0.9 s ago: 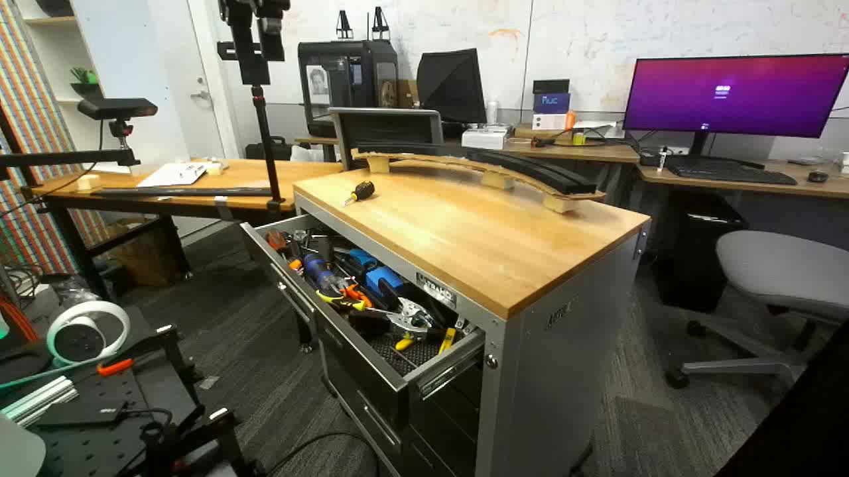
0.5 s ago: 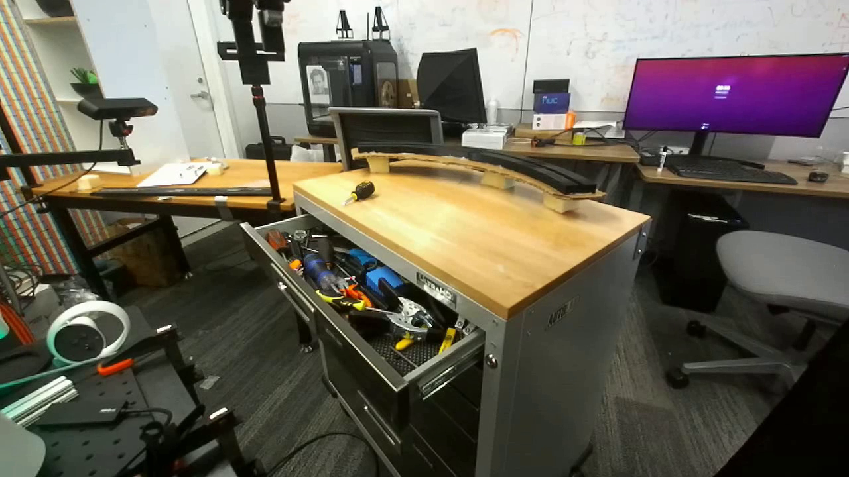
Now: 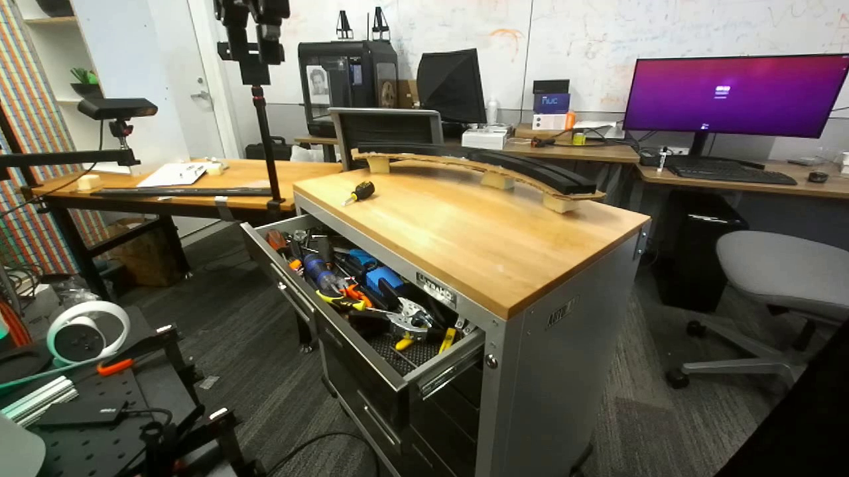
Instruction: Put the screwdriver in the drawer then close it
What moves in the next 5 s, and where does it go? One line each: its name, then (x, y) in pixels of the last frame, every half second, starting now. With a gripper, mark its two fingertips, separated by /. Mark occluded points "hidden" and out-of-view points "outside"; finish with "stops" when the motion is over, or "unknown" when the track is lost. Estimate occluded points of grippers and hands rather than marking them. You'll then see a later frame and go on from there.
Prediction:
stubby black and yellow screwdriver: (361, 192) (361, 192) (361, 192) (361, 192) (361, 192) (356, 193) (297, 190) (285, 197) (306, 239) stops
gripper: (272, 65)/(243, 64) (249, 130)/(214, 114) (293, 168)/(261, 159) (359, 174)/(329, 173) (384, 186)/(360, 187) (362, 192)/(353, 190) (308, 192)/(295, 187) (296, 197)/(283, 194) (308, 197)/(278, 195) (267, 229)/(230, 219) (254, 284)/(238, 276)

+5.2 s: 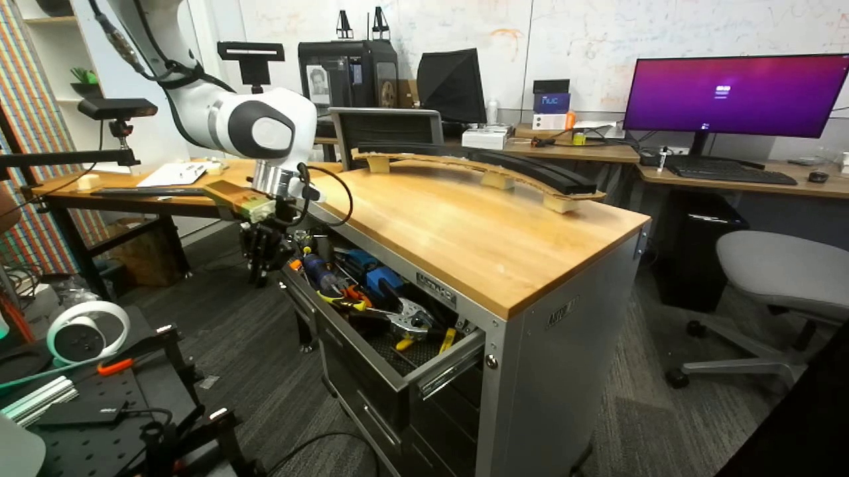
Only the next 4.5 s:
stubby black and yellow screwdriver: (309, 245) (327, 246) hidden hidden hidden hidden hidden hidden hidden hidden
black metal tool drawer: (363, 298) (382, 291) (394, 287) (397, 285) (397, 285) (397, 285) (397, 285) (397, 285) stops
gripper: (262, 288)/(254, 284) (290, 251)/(288, 250) (314, 241)/(312, 240) (313, 235)/(311, 235) (318, 224)/(316, 225) (298, 227)/(295, 227) (278, 250)/(275, 250) (301, 246)/(298, 246) (324, 242)/(322, 242) (325, 242)/(320, 244)

